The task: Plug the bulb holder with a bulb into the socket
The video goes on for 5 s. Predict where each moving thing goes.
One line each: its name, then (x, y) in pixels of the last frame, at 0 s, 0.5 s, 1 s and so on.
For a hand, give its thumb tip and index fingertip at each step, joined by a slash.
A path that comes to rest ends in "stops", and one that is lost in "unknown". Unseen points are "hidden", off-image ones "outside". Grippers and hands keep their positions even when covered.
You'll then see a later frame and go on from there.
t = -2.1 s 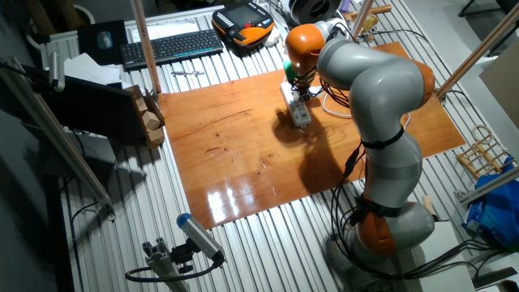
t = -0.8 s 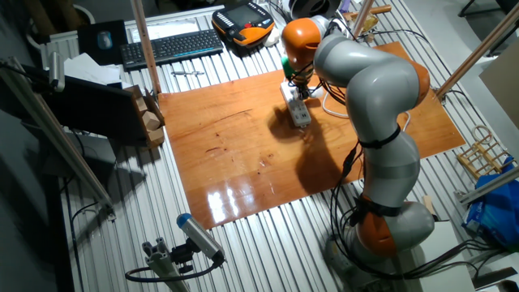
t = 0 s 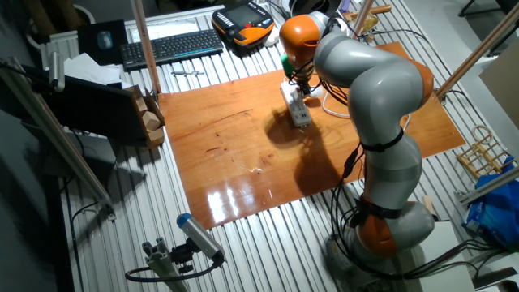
human hand: outside outside outside outside outside (209, 2)/(210, 6) (201, 3)/(203, 7) (186, 3)/(182, 9) (200, 26)/(201, 37) stops

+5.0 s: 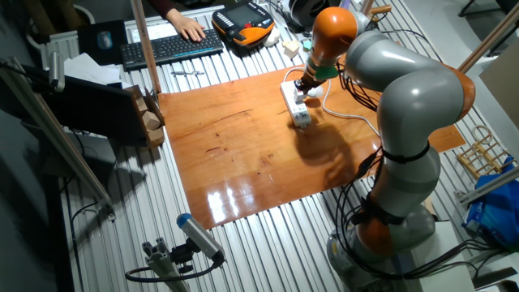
human hand: (203, 28)/(204, 37) (203, 28)/(204, 37) (204, 28)/(204, 37) (196, 22)/(194, 31) (139, 22)/(132, 30) (114, 37)/(105, 45) (111, 40)/(102, 44) stops

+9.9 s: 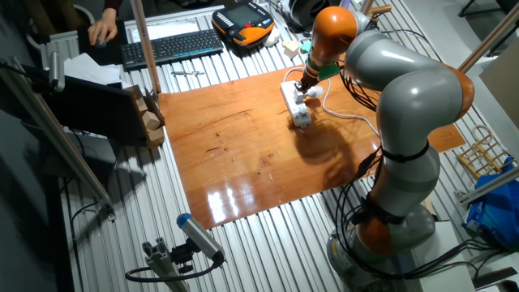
human hand: (109, 39)/(101, 43) (109, 39)/(101, 43) (143, 28)/(132, 36) (198, 27)/(196, 36) (201, 26)/(200, 36) (204, 26)/(203, 37) stops

